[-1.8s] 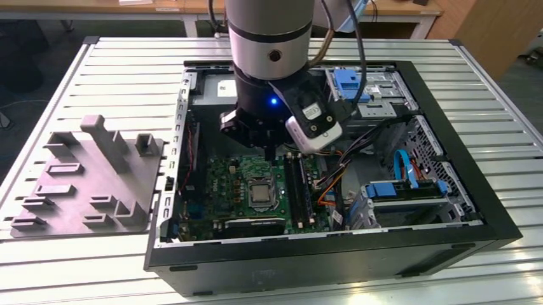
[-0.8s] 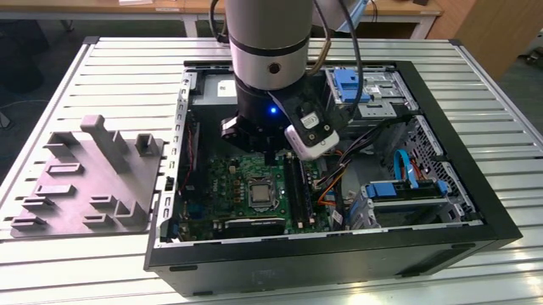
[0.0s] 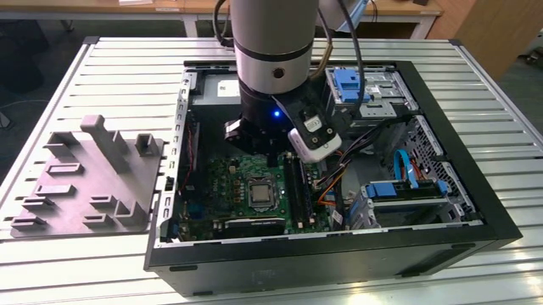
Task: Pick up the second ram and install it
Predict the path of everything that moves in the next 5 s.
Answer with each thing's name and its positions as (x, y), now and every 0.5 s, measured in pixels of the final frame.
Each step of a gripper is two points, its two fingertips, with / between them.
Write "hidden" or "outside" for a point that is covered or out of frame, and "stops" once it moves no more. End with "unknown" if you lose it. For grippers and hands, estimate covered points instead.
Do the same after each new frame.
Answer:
gripper: (275, 167)/(273, 168) (276, 168)/(275, 168) (279, 168)/(278, 168) (282, 169)/(281, 169) (284, 170)/(283, 171) (285, 172)/(284, 172) (288, 173)/(287, 173) (293, 174)/(292, 174) (297, 175)/(296, 175) stops

